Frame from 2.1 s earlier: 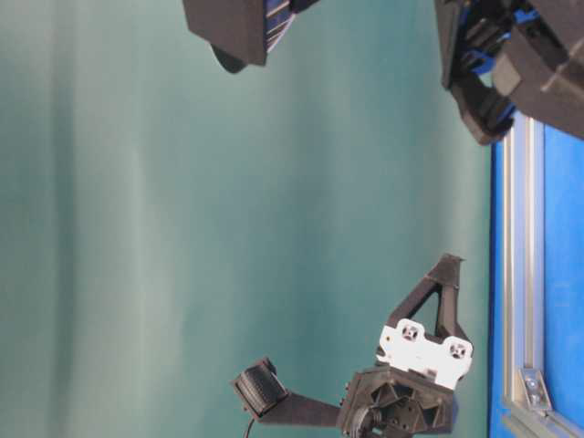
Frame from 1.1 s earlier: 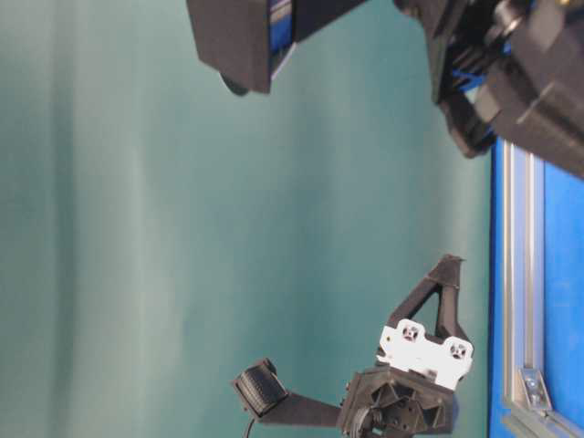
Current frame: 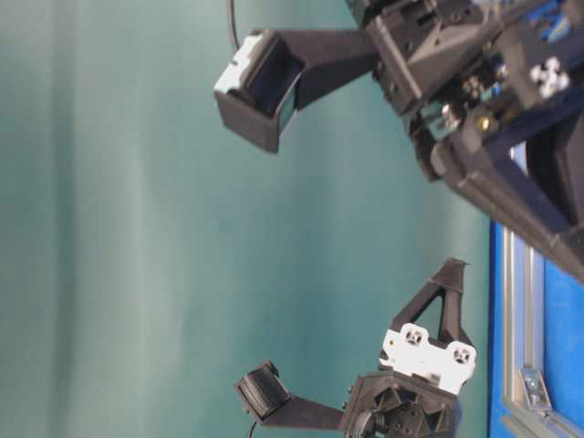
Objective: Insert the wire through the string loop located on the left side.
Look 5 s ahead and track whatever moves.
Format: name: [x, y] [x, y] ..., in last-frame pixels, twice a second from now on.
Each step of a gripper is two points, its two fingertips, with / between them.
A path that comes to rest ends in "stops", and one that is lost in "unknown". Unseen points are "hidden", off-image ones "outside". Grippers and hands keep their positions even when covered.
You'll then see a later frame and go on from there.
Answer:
left gripper: [459, 261]/[456, 259] [460, 265]/[457, 263] [460, 266]/[457, 265] [460, 266]/[457, 265] [460, 267]/[458, 265] [461, 267]/[458, 266] [461, 268]/[459, 266] [463, 269]/[460, 268] [464, 272]/[461, 270] [471, 321]/[468, 319] [480, 382]/[476, 380]

